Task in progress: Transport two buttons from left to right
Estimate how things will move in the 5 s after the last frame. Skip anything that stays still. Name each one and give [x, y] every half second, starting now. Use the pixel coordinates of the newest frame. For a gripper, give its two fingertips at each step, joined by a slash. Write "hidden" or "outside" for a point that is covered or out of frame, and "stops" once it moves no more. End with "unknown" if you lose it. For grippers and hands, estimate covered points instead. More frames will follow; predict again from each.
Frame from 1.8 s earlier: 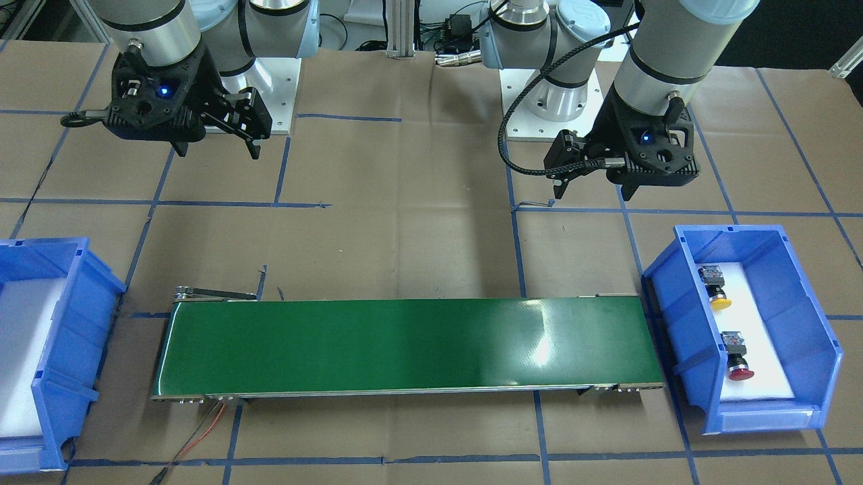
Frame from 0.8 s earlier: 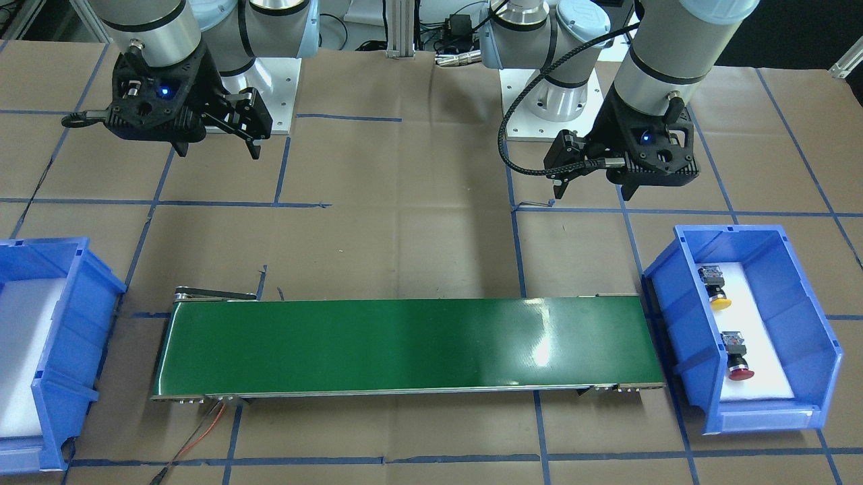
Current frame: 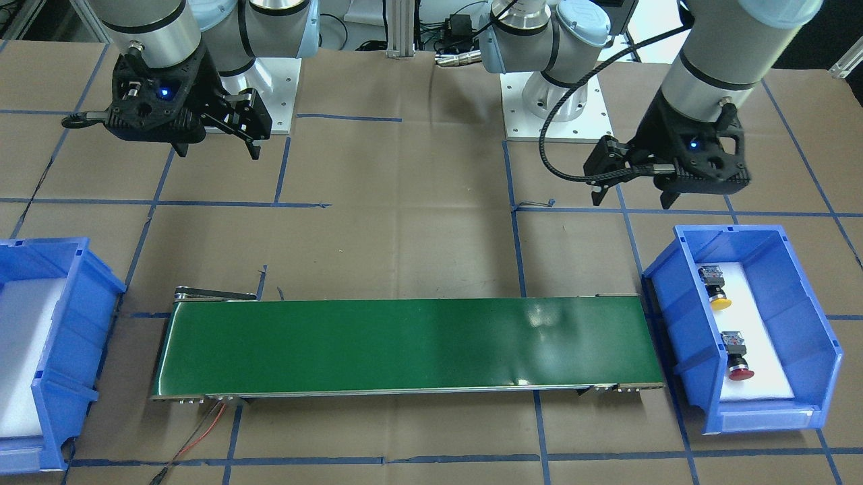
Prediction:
yellow push button: [715, 287] [715, 287] [715, 287] [715, 287] [715, 287] [715, 287] [715, 287] [715, 287] [723, 285] [742, 282] [753, 271]
robot's left gripper: [664, 205]/[601, 202] [783, 213]/[727, 213] [807, 216]/[755, 218] [782, 243]/[733, 246] [765, 274]/[718, 274] [746, 286]/[700, 284] [733, 288]/[689, 286] [727, 289]/[691, 288] [723, 291]/[703, 291] [759, 282]/[737, 282] [795, 263]/[771, 262]

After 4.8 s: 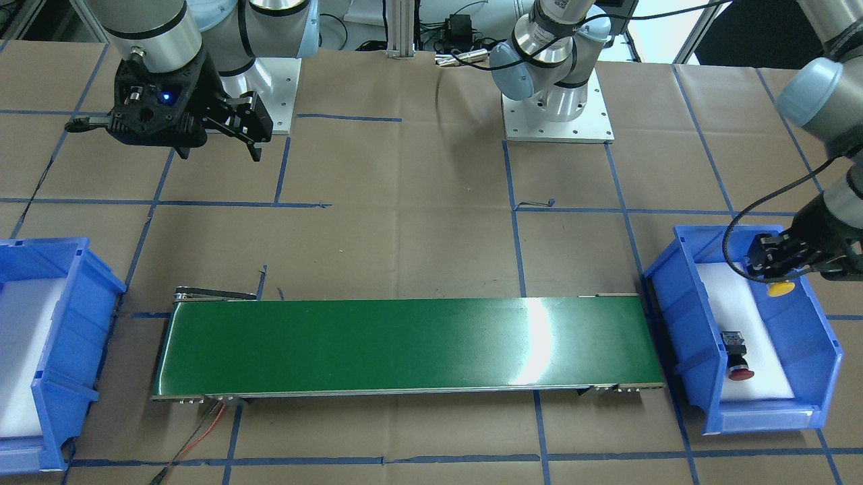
yellow push button: [773, 268] [713, 278] [654, 287] [619, 304] [587, 322] [571, 326] [561, 326] [550, 326] [537, 327] [524, 327] [512, 327]
robot's left gripper: [791, 265]/[767, 264] [758, 274]/[732, 272] [660, 289]/[633, 288] [603, 316]/[578, 315] [587, 323]/[564, 322] [612, 326]/[562, 324] [649, 298]/[588, 295] [670, 256]/[605, 252] [715, 259]/[652, 257] [779, 265]/[719, 264] [820, 278]/[763, 277]

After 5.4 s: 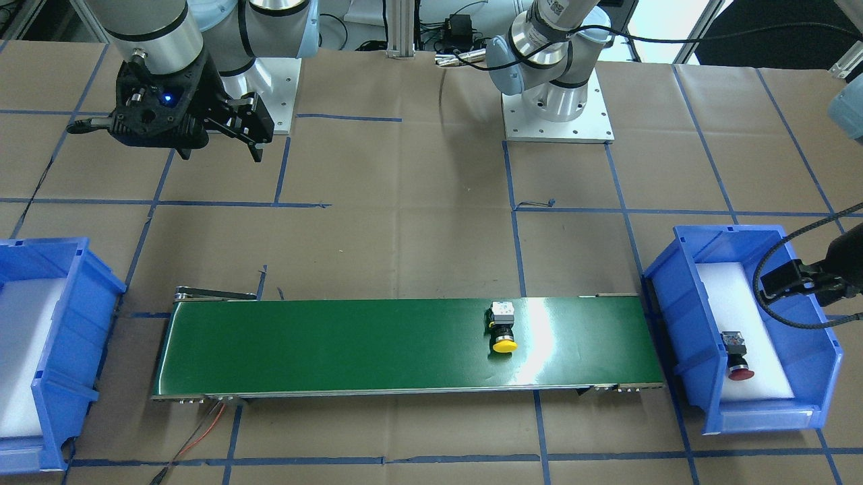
yellow push button: [502, 327] [490, 327] [478, 328] [465, 328] [452, 329] [440, 329] [428, 329] [415, 329] [403, 330] [391, 330] [377, 330]
red push button: [735, 356] [735, 356] [735, 356] [735, 356] [735, 356] [749, 349] [768, 340] [773, 312] [742, 296] [667, 302] [609, 308]
robot's left gripper: [818, 300]/[763, 300] [803, 323]/[751, 322] [778, 334]/[729, 334] [763, 342]/[716, 341] [756, 349]/[712, 348] [744, 353]/[724, 353] [767, 344]/[746, 343] [780, 291]/[757, 291] [735, 294]/[711, 293] [635, 296]/[610, 295] [611, 307]/[587, 306]
robot's right gripper: [256, 157]/[189, 154] [256, 157]/[189, 154] [256, 157]/[189, 154] [255, 157]/[189, 154] [255, 157]/[188, 154] [255, 158]/[189, 155] [255, 159]/[189, 156] [254, 171]/[188, 168] [256, 218]/[189, 215] [268, 246]/[205, 245] [275, 274]/[215, 273]

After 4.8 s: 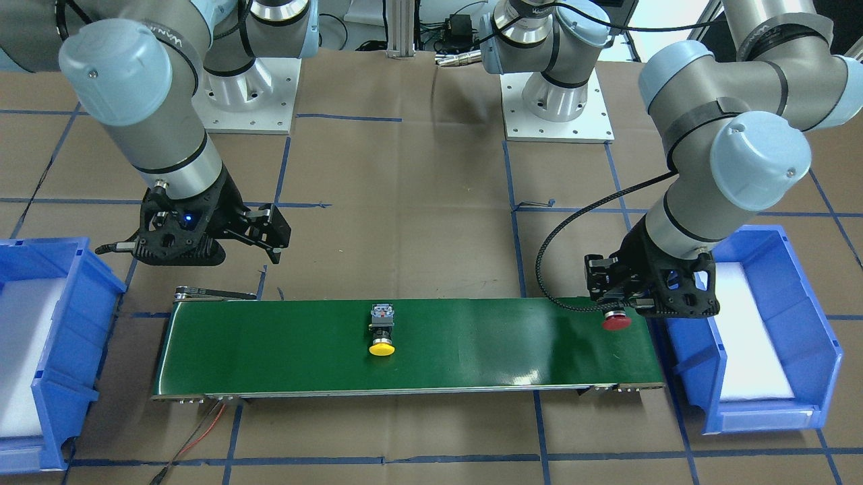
yellow push button: [382, 330] [367, 330] [352, 330] [338, 331] [324, 331] [310, 331] [295, 331] [281, 331] [270, 332] [258, 333] [207, 329]
red push button: [612, 302] [604, 320] [602, 339] [598, 342] [594, 344] [580, 344] [566, 344] [552, 344] [542, 344] [531, 345] [512, 345]
robot's left gripper: [612, 300]/[588, 299] [616, 323]/[592, 321] [610, 336]/[587, 333] [616, 335]/[589, 332] [639, 330]/[584, 326] [658, 291]/[597, 287] [636, 222]/[570, 219] [626, 211]/[560, 206] stops
robot's right gripper: [275, 266]/[214, 266] [271, 281]/[212, 279] [267, 279]/[208, 276] [268, 276]/[209, 273] [268, 282]/[210, 279] [276, 296]/[218, 295] [279, 314]/[223, 312] [283, 320]/[228, 318] [286, 325]/[233, 323] [279, 327]/[241, 326] [237, 328]/[212, 328]

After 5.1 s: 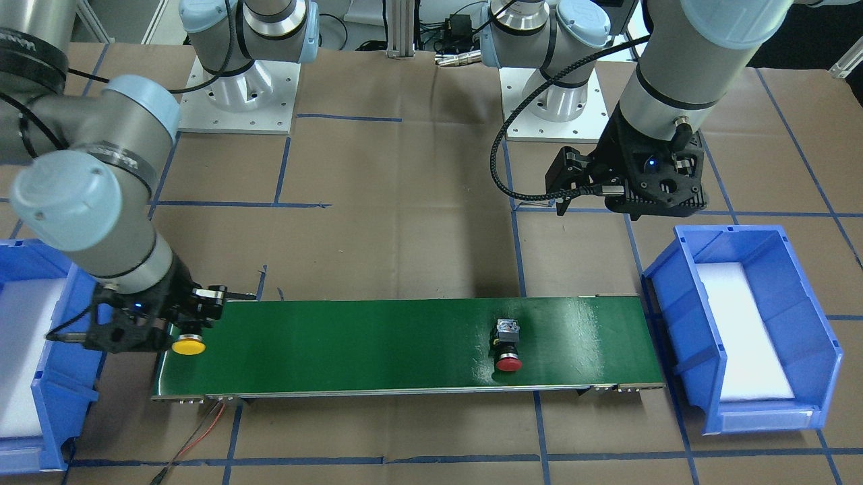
yellow push button: [191, 327] hidden hidden hidden hidden hidden [33, 309] [36, 309] stops
red push button: [507, 345] [497, 345] [486, 346] [475, 346] [462, 346] [448, 346] [435, 346] [421, 347] [408, 347] [395, 348] [381, 348]
robot's right gripper: [210, 323]/[183, 322] [62, 292]/[33, 290] [13, 292]/outside [1, 299]/outside [30, 311]/[4, 312] [42, 306]/[18, 306] [45, 305]/[22, 304] [50, 306]/[12, 305] [16, 306]/outside [2, 273]/outside [53, 276]/outside

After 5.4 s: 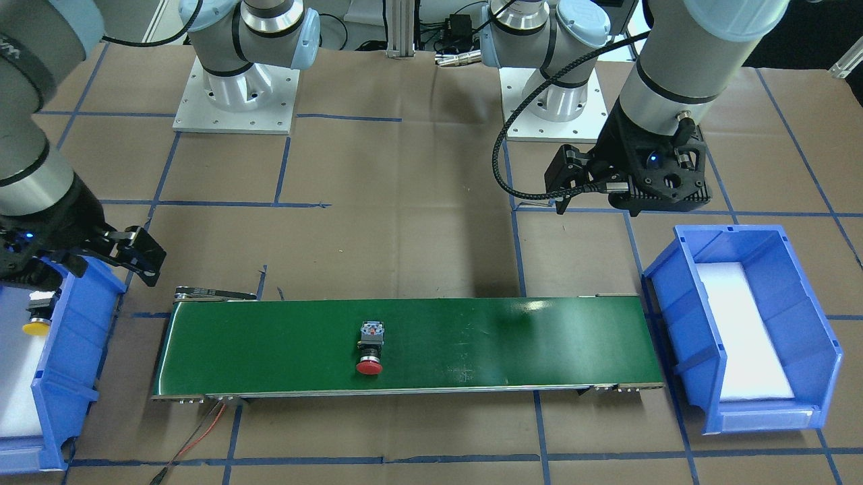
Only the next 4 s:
red push button: [369, 348] [355, 348] [341, 349] [329, 349] [316, 349] [300, 349] [283, 350] [268, 351] [254, 352]
robot's right gripper: [151, 280]/[83, 270] [212, 279]/[149, 269] [234, 288]/[174, 280] [247, 309]/[188, 303] [266, 326]/[209, 323] [278, 333]/[223, 331] [283, 335]/[229, 332] [285, 338]/[232, 334] [271, 341]/[219, 336]

